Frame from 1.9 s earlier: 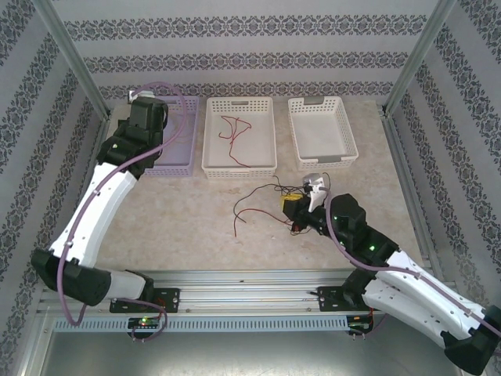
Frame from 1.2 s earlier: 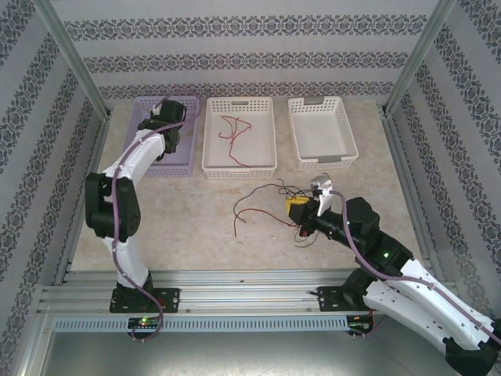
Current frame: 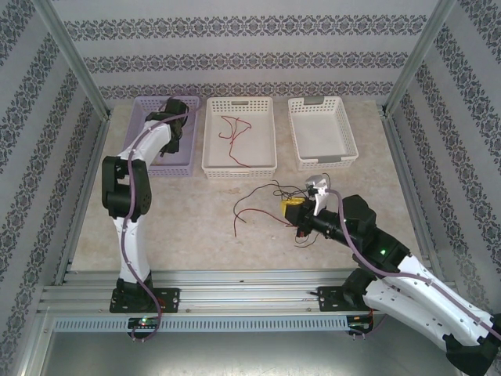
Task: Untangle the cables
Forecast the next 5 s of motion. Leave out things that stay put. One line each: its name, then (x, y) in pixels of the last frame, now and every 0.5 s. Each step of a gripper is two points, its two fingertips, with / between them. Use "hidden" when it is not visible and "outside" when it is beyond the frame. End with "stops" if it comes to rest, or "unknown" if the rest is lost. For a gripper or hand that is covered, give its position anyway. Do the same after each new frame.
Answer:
thin black cable: (297, 210) (294, 204) (283, 190) (279, 194) (277, 196) (276, 196) (276, 199) (269, 215) (263, 228) (265, 226) (265, 230)
thin black cable: (301, 215) (300, 210) (294, 203) (291, 205) (288, 206) (287, 207) (286, 209) (279, 224) (271, 236) stops
robot's left gripper: (149, 147)/(162, 148) (140, 132)/(162, 131) (181, 165)/(203, 162) (241, 196)/(255, 206) (264, 208)/(276, 221) (269, 211)/(275, 218) (272, 214)/(272, 214) (264, 216)/(264, 217) (252, 215)/(252, 215) (250, 217)/(250, 217) (251, 220)/(251, 220)
robot's right gripper: (281, 203)/(281, 203) (280, 199)/(280, 199) (266, 176)/(266, 176) (258, 181)/(258, 181) (257, 183)/(257, 183) (254, 183)/(254, 183) (254, 183)/(254, 183) (270, 181)/(277, 182) (283, 191)/(293, 193) (262, 213)/(271, 213) (258, 213)/(265, 213)

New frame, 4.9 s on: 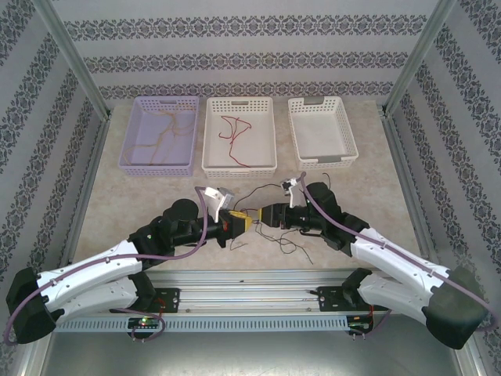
thin black cable: (265, 230) (265, 231) (265, 232) (265, 235) (266, 238) (271, 228) (288, 225) (312, 212) (329, 164) (329, 122) (324, 97)
thin black cable: (271, 236) (270, 236) (270, 237) (270, 236) (271, 235) (265, 227) (225, 207) (160, 197) (174, 209) (205, 218) (206, 220)
robot's left gripper: (251, 219)/(251, 219) (252, 220)/(252, 220) (251, 221)/(251, 221) (248, 218)/(248, 219) (247, 217)/(247, 217) (234, 211)/(234, 211) (201, 204)/(201, 204) (145, 184)/(145, 184) (172, 190)/(172, 190) (190, 197)/(190, 197) (194, 199)/(194, 199)
robot's right gripper: (258, 213)/(266, 213) (251, 216)/(258, 215) (246, 222)/(253, 220) (246, 227)/(250, 225) (246, 228)/(246, 228) (274, 207)/(274, 207) (327, 199)/(327, 199) (353, 182)/(353, 182) (343, 127)/(343, 127) (342, 52)/(342, 52) (333, 49)/(333, 49)

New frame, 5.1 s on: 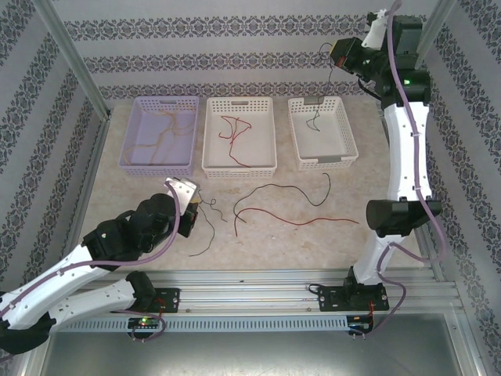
thin black cable: (323, 92) (318, 128) (315, 142) (325, 147) stops
thin black cable: (207, 221) (202, 231) (205, 230) (209, 221) (227, 172) (259, 149) (299, 134) (315, 133) (316, 138) stops
robot's left gripper: (195, 200)/(195, 200) (197, 200)/(197, 200) (197, 200)/(197, 200) (197, 200)/(197, 200) (214, 161)/(214, 161) (261, 106)/(261, 107) (311, 67)/(311, 67) (331, 78)/(331, 78) (323, 112)/(323, 112) (316, 117)/(325, 123) (304, 98)/(328, 112)
robot's right gripper: (332, 49)/(332, 49) (324, 97)/(324, 97) (323, 121)/(328, 124) (328, 108)/(338, 115) (328, 134)/(347, 143) (339, 174)/(364, 183) (341, 191)/(366, 196) (338, 202)/(362, 204) (335, 209)/(359, 210) (335, 210)/(359, 211) (329, 209)/(353, 214)

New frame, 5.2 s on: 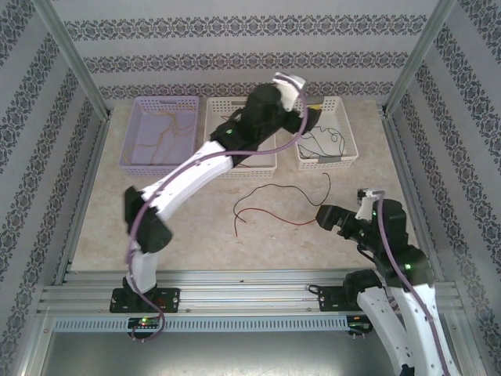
thick black cable: (281, 193) (281, 193) (281, 193) (281, 193) (292, 178) (304, 163) (316, 134) (331, 124) (320, 131) (316, 134) (317, 138)
robot's left gripper: (286, 91)/(314, 107) (221, 139)/(251, 154) (181, 159)/(214, 170) (175, 159)/(208, 169) (175, 159)/(208, 168) (176, 159)/(209, 169) (176, 159)/(209, 169) (178, 159)/(211, 170) (180, 160)/(213, 171) (183, 161)/(214, 172) (184, 161)/(216, 173)
robot's right gripper: (319, 210)/(342, 217) (295, 202)/(320, 207) (291, 190)/(314, 190) (298, 200)/(307, 199) (301, 194)/(301, 194) (307, 181)/(307, 181) (344, 139)/(344, 139) (350, 124)/(350, 124) (334, 123)/(334, 123) (315, 138)/(315, 138) (311, 138)/(321, 138)

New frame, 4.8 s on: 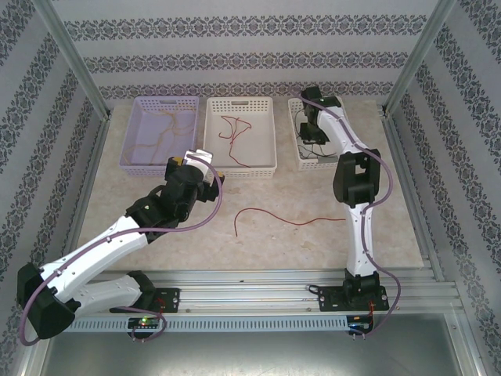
red cable: (291, 220) (291, 220) (291, 220) (291, 220) (291, 220) (281, 221) (280, 222) (280, 222) (277, 214) (267, 168) (245, 103)
robot's right gripper: (312, 143)/(317, 143) (315, 123)/(329, 125) (284, 174)/(303, 171) (270, 222)/(289, 217) (268, 226)/(286, 220) (270, 224)/(276, 221) (266, 222)/(276, 217) (261, 221)/(271, 215) (264, 214)/(264, 214) (266, 166)/(266, 165) (247, 90)/(247, 90)

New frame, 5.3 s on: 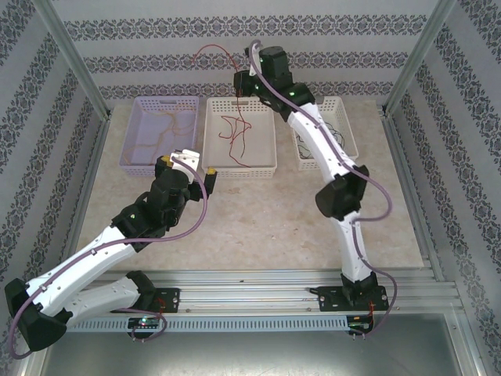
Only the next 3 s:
red cable: (231, 82) (238, 102) (244, 122) (250, 138) stops
robot's left gripper: (175, 158)/(208, 168) (175, 158)/(208, 168) (176, 160)/(209, 170) (166, 163)/(197, 169) (147, 178)/(176, 180) (140, 179)/(168, 178) (143, 179)/(171, 177)
robot's right gripper: (237, 78)/(237, 78) (244, 134)/(250, 134) (252, 107)/(280, 105) (331, 168)/(360, 172) (335, 178)/(362, 183) (327, 174)/(354, 177) (328, 170)/(355, 173)

